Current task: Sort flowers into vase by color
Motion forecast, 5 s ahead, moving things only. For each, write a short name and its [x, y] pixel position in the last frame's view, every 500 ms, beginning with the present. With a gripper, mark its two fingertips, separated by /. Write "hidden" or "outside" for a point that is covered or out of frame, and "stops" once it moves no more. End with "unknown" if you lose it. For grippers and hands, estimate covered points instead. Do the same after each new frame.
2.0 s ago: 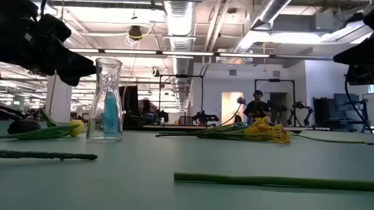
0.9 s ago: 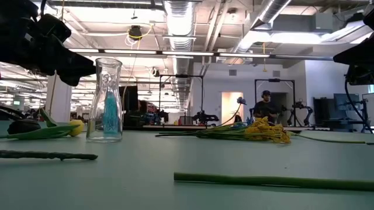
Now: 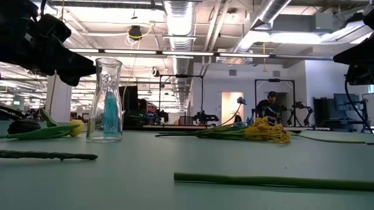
tulip with long green stem: [280, 182] [280, 182] [280, 182] [280, 182] [280, 182] [280, 182] [280, 182] [280, 182] [280, 182] [280, 182] [258, 185]
robot's left gripper: [98, 71]/[93, 65] [99, 71]/[93, 66] [92, 59]/[84, 49] [98, 37]/[88, 28] [129, 15]/[125, 9] [139, 16]/[135, 13] [139, 21]/[135, 17] [140, 14]/[136, 10] [139, 18]/[136, 14] stops
robot's right gripper: [333, 58]/[332, 58] [333, 58]/[332, 58] [333, 58]/[332, 58] [323, 45]/[323, 45] [308, 30]/[308, 31] [289, 20]/[287, 24] [293, 24]/[282, 24] [362, 92]/[334, 92] outside outside outside

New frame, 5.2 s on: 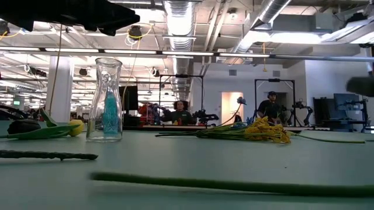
blue flower bunch: hidden hidden [264, 20] hidden [157, 12] [151, 18] [145, 25] [140, 33] [137, 38] [137, 40] [131, 49]
tulip with long green stem: [243, 187] [229, 188] [216, 189] stops
robot's left gripper: [139, 18]/[136, 14] [139, 18]/[135, 14] [139, 18]/[135, 14] [130, 38]/[132, 38] [105, 55]/[108, 54] [108, 55]/[109, 54] [104, 55]/[108, 54] stops
robot's right gripper: outside [340, 80]/[339, 80] [267, 56]/[266, 56] [201, 2]/[200, 2] [153, 15]/[153, 15] [152, 18]/[152, 19] [135, 37]/[135, 37] [127, 52]/[127, 53] [128, 58]/[128, 58] [124, 64]/[125, 64] [123, 67]/[126, 69]

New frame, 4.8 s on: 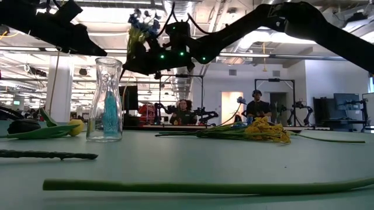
blue flower bunch: [137, 42] [122, 61] stops
tulip with long green stem: [216, 189] [216, 189] [216, 189] [216, 189] [216, 189] [216, 189] [216, 189] [216, 189] [240, 178] [231, 139] [214, 94]
robot's left gripper: [103, 55]/[107, 55] [103, 55]/[107, 55] [104, 56]/[107, 56] [105, 56]/[108, 56] [109, 53]/[110, 51] [113, 39]/[114, 37] [113, 41]/[113, 37] [113, 54]/[111, 51] [114, 50]/[113, 47] [115, 46]/[114, 43] [120, 20]/[120, 13]
robot's right gripper: [124, 64]/[125, 66] [124, 64]/[129, 69] [137, 64]/[144, 71] [169, 62]/[174, 71] [214, 67]/[219, 74] [263, 38]/[256, 60] outside/[320, 125] outside/[364, 177] outside [243, 70]/[243, 70] [210, 52]/[210, 52]

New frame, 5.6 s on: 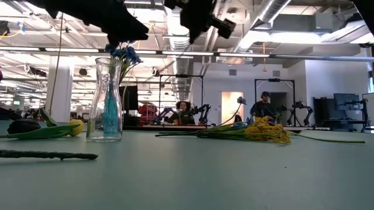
tulip with long green stem: [193, 40] [173, 36] [162, 29] [159, 27] [150, 12] [138, 4] [123, 7] [108, 10] [101, 18] [91, 20] [99, 18]
robot's left gripper: [149, 38]/[149, 32] [157, 45]/[158, 41] [156, 47]/[158, 44] [157, 44]/[157, 44] [155, 39]/[155, 39] [133, 3]/[133, 3] [104, 3]/[104, 3] [105, 29]/[105, 29] [114, 39]/[114, 39] [101, 36]/[101, 36] [110, 19]/[110, 19]
robot's right gripper: [192, 42]/[192, 42] [176, 33]/[176, 33] [166, 27]/[165, 27] [161, 27]/[160, 25] [163, 32]/[157, 25] [183, 52]/[176, 44] [202, 86]/[199, 85] [212, 108]/[212, 108] [213, 116]/[212, 115] [211, 115]/[210, 115] [192, 109]/[191, 109]

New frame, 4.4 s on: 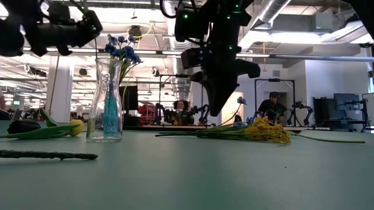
tulip with long green stem: [89, 20] [99, 20] [100, 13] [110, 10] [136, 12] [146, 13] [154, 15] [160, 25] [160, 23] [161, 25] [143, 18]
robot's left gripper: [100, 34]/[100, 34] [110, 30]/[110, 30] outside outside outside outside outside [168, 1]/outside [159, 2]/outside [160, 7]/[160, 7] [148, 19]/[148, 19]
robot's right gripper: [214, 115]/[213, 115] [193, 110]/[192, 110] [170, 53]/[169, 53] outside outside outside/[144, 8] [146, 11]/[146, 12] [154, 28]/[154, 28] [153, 26]/[153, 27] [153, 25]/[153, 27] [169, 42]/[171, 46]

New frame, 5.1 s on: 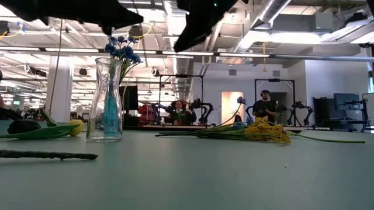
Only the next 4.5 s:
tulip with long green stem: [140, 16] [111, 17] [97, 19] [95, 22] [99, 29] [104, 42] [107, 52] [106, 61] [106, 77] [107, 82]
robot's left gripper: [142, 19]/[142, 19] [115, 23]/[115, 23] [107, 38]/[107, 38] [107, 43]/[107, 43] [111, 52]/[111, 52] [114, 66]/[114, 66] [116, 80]/[116, 80] [114, 84]/[116, 84] [110, 89]/[117, 90] [112, 70]/[119, 70]
robot's right gripper: [175, 48]/[177, 52] [184, 69]/[185, 72] [185, 91]/[187, 93] stops

